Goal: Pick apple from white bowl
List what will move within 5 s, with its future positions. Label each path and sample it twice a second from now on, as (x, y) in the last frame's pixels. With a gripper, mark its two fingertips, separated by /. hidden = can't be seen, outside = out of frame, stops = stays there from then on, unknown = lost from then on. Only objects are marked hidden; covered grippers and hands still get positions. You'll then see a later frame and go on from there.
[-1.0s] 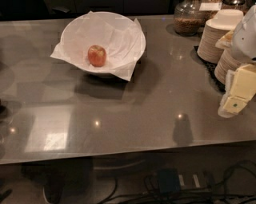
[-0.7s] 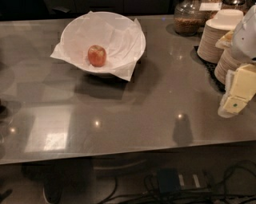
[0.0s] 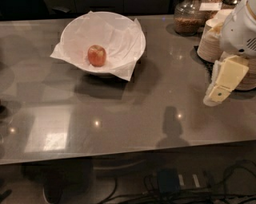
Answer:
robot gripper with cream fingers: (208, 103)/(205, 37) (181, 87)/(180, 26) (153, 71)/(155, 16) (130, 66)/(133, 14) (116, 64)/(121, 14) (116, 61)/(121, 12) (111, 57)/(115, 18) (104, 57)/(108, 27) (100, 62)/(105, 36) (97, 67)/(101, 42) (94, 67)/(98, 44)

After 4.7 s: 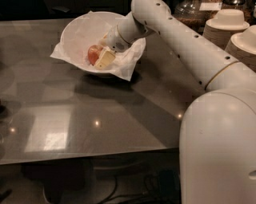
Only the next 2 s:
red apple: (97, 56) (97, 55) (96, 56) (98, 55) (102, 49)
robot gripper with cream fingers: (96, 68)/(100, 43) (93, 66)/(97, 45) (92, 66)/(96, 46) (94, 65)/(96, 45) (99, 60)/(100, 38)

